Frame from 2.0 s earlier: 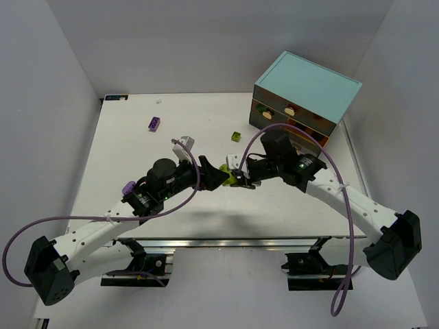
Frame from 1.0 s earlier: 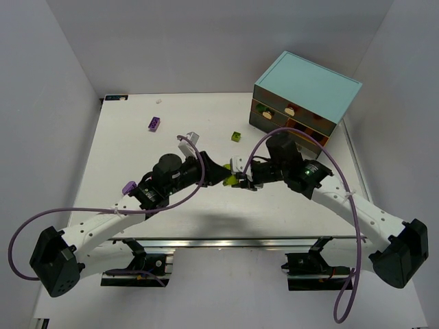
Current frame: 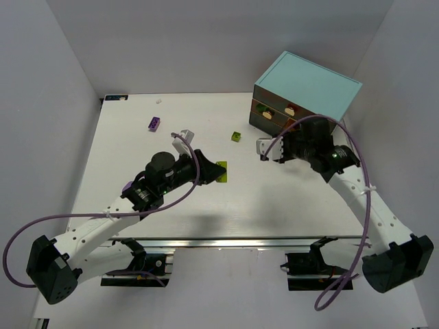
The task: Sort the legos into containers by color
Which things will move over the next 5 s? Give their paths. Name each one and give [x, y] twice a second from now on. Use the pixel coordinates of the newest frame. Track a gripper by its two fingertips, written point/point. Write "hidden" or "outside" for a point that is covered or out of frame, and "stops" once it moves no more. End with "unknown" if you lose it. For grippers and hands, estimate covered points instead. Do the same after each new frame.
long lime green brick: [222, 172] [226, 172] [236, 166] [265, 145] [297, 134] [309, 134] [313, 140] hidden hidden [313, 140] [313, 140]
robot's left gripper: [220, 168]/[225, 169] [225, 168]/[230, 169] [233, 163]/[239, 164] [267, 139]/[271, 139] [298, 131]/[302, 130] [302, 127]/[311, 124] [294, 122]/[303, 121] [175, 123]/[194, 123] [159, 162]/[181, 165] stops
robot's right gripper: [283, 144]/[283, 135] [302, 140]/[298, 133] [311, 139]/[304, 124] [329, 103]/[329, 103] [332, 130]/[332, 130] [330, 139]/[330, 139] [305, 150]/[316, 144] [259, 139]/[267, 127] [227, 127]/[240, 114] [228, 133]/[241, 123] [230, 135]/[240, 126]

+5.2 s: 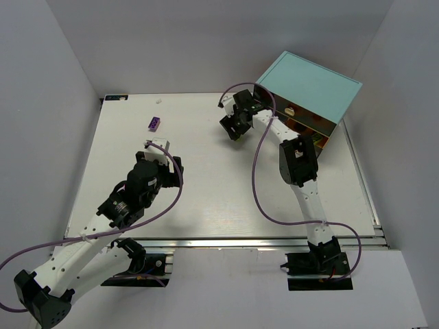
square lime green brick: [236, 136] hidden hidden hidden hidden [318, 145] [316, 146] [314, 147] stops
rectangular lime green brick: hidden hidden hidden hidden hidden hidden hidden hidden [219, 145] [275, 131] [301, 130]
robot's left gripper: [160, 163]/[182, 167] [160, 163]/[182, 167] [162, 166]/[184, 169] [162, 169]/[183, 172] [158, 170]/[180, 171] [156, 169]/[177, 168] [158, 167]/[176, 166] [162, 166]/[170, 165] [207, 148]/[214, 149] [284, 133]/[290, 134] [303, 122]/[309, 123]
robot's right gripper: [231, 138]/[241, 129] [233, 140]/[238, 135] [237, 137]/[241, 131] [283, 140]/[289, 135] [302, 132]/[310, 127] [302, 134]/[315, 125] [300, 142]/[310, 135] [292, 157]/[301, 150] [307, 150]/[307, 150] [316, 148]/[316, 148] [318, 148]/[318, 148]

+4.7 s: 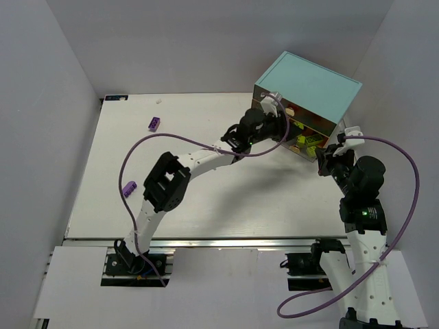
rectangular lime green brick: [298, 125] [302, 133] [304, 136] hidden hidden hidden hidden hidden hidden hidden hidden
small translucent drawer: [301, 143] [301, 143] [301, 143] [301, 142] [304, 137] [306, 133] stops
robot's left gripper: [296, 129]/[301, 130] [299, 123]/[309, 124] [300, 121]/[307, 122] [203, 126]/[218, 127] [174, 163]/[195, 167] [196, 165]/[214, 170] [245, 161]/[252, 161] [272, 147]/[278, 143] [277, 142]/[284, 136] [278, 139]/[283, 134] [277, 141]/[280, 137]
robot's right gripper: [316, 148]/[316, 148] [319, 148]/[319, 148] [315, 149]/[315, 149] [295, 160]/[295, 160] [292, 149]/[292, 149] [303, 135]/[303, 135] [281, 147]/[298, 132] [294, 146]/[294, 146] [297, 145]/[297, 145] stops

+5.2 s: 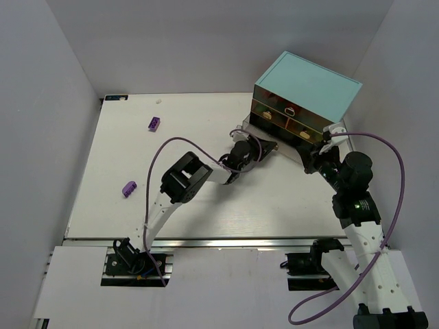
rectangular purple brick: [154, 124] [154, 124] [154, 124] hidden hidden hidden hidden [226, 127] [250, 126] [272, 133] [277, 138]
robot's left gripper: [272, 147]/[275, 143] [256, 158]/[265, 151] [215, 144]/[218, 143] [154, 133]/[172, 132] [140, 126]/[158, 129] [140, 121]/[156, 124] [151, 123]/[158, 124] [213, 123]/[218, 122] [252, 130]/[256, 126] [262, 121]/[270, 112] [228, 114]/[228, 114]
robot's right gripper: [298, 146]/[298, 146] [284, 156]/[295, 148] [277, 164]/[288, 154] [278, 163]/[289, 152] [278, 162]/[290, 151] [279, 162]/[291, 151] [279, 161]/[292, 151] [297, 148]/[297, 148] [302, 146]/[302, 146] [301, 146]/[303, 145] [286, 155]/[286, 155]

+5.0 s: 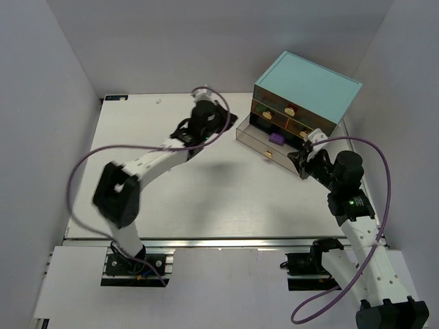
rounded purple brick: hidden [129, 188] [129, 188] [129, 188] [129, 189] [136, 184] [190, 146] [258, 133] [268, 133] [265, 145] hidden
robot's left gripper: [235, 116]/[235, 116] [128, 162]/[146, 150] [116, 175]/[137, 168] [113, 176]/[135, 177] [117, 186]/[136, 187] [128, 187]/[133, 187] [193, 145]/[197, 144] [258, 130]/[261, 128] [263, 120]/[272, 114] [214, 123]/[225, 123] [177, 158]/[197, 163]
robot's right gripper: [288, 154]/[288, 153] [277, 165]/[281, 160] [278, 163]/[283, 158] [278, 163]/[283, 158] [278, 161]/[284, 156] [279, 161]/[285, 155] [288, 153]/[288, 153] [295, 147]/[295, 147] [292, 151]/[296, 148] [272, 178]/[272, 178] [289, 160]/[289, 160]

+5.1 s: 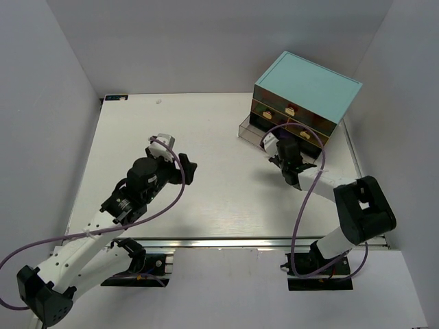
wide translucent drawer: [278, 143] [283, 137] [284, 135] [285, 134] [282, 138] [281, 140] [281, 139] [284, 135] stops
robot's left gripper: [175, 159]/[196, 164] [166, 157]/[189, 162] stops
robot's right gripper: [291, 158]/[291, 158] [298, 141]/[298, 141] [301, 136]/[301, 136] [294, 133]/[294, 133] [282, 136]/[282, 136] [283, 133]/[283, 133] [264, 150]/[264, 150] [280, 146]/[280, 146] [286, 140]/[286, 140] [266, 141]/[282, 126] unknown

